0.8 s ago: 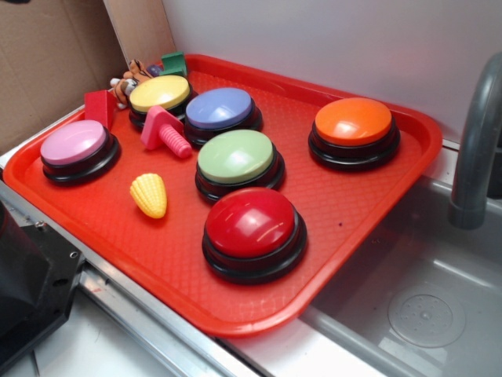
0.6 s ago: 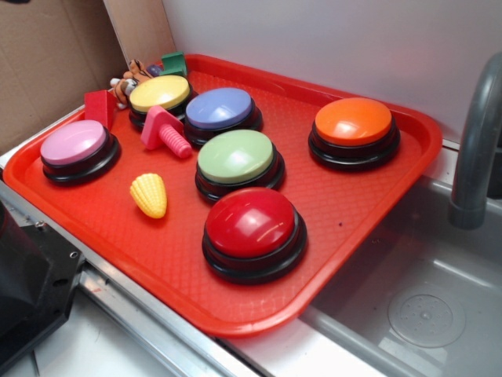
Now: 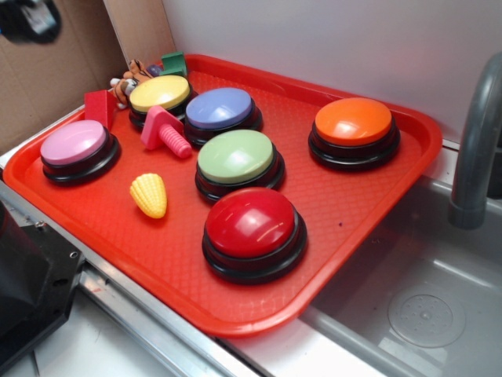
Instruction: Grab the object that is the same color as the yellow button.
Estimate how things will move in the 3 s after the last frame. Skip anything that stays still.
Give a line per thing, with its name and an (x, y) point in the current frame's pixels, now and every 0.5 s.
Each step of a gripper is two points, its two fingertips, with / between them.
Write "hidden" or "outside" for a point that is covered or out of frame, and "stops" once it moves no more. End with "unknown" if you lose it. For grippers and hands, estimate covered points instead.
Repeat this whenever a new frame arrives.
yellow toy corn: (149, 195) (149, 195) (149, 195) (149, 195) (140, 196) (130, 198) (123, 199)
robot's right gripper: (2, 37)/(50, 37) (47, 108)/(113, 95) (81, 154)/(146, 142) (107, 190)/(168, 177) (118, 199)/(177, 187) (103, 208)/(161, 196) (114, 208)/(157, 201)

